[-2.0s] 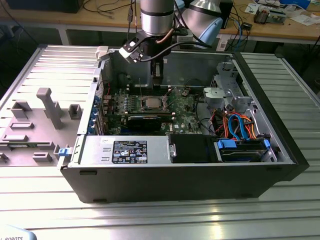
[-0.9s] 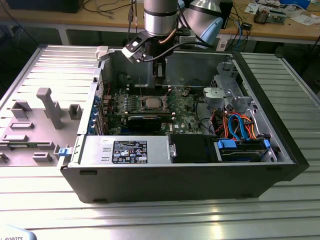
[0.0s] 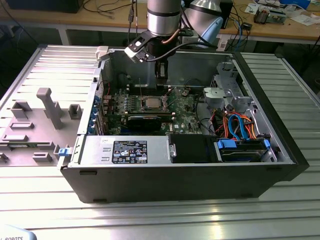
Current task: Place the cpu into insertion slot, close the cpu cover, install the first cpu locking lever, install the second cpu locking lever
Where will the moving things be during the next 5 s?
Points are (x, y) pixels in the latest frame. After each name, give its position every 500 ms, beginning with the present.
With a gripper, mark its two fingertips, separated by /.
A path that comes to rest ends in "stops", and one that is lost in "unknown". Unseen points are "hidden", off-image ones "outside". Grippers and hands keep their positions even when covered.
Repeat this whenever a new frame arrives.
gripper: (160, 90)/(160, 90) (160, 90)/(160, 90) (161, 90)/(161, 90) (161, 90)/(161, 90) (161, 90)/(161, 90) (165, 89)/(165, 89) stops

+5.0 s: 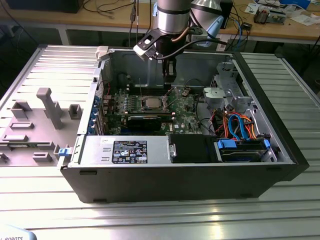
gripper: (167, 89)/(167, 89) (167, 89)/(167, 89) (167, 89)/(167, 89) (169, 89)/(169, 89) (171, 89)/(170, 89) (171, 89)/(171, 89) (171, 88)/(171, 88) stops

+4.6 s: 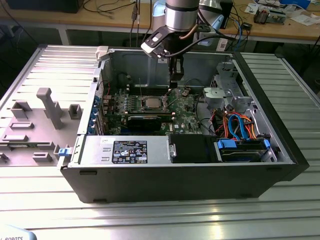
gripper: (173, 87)/(173, 87) (173, 87)/(173, 87) (174, 87)/(174, 87) (174, 87)/(174, 87) (174, 87)/(174, 87) (175, 87)/(175, 87) (175, 87)/(175, 87) (175, 87)/(175, 87) (178, 88)/(178, 88) (183, 90)/(183, 90) (184, 93)/(184, 93)

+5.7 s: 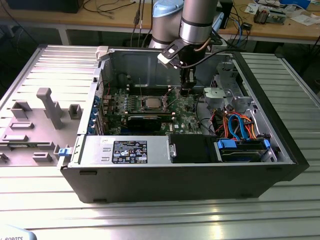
gripper: (184, 94)/(184, 94) (184, 94)/(184, 94) (183, 94)/(183, 94) (180, 94)/(180, 94) (179, 94)/(179, 94) (179, 94)/(179, 94) (179, 94)/(179, 94) stops

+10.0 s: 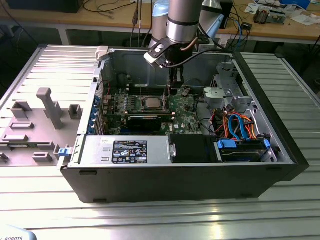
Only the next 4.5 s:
metal CPU socket cover: (166, 95) (166, 95) (165, 95) (165, 95) (162, 97) (160, 98) (157, 100) (155, 101) stops

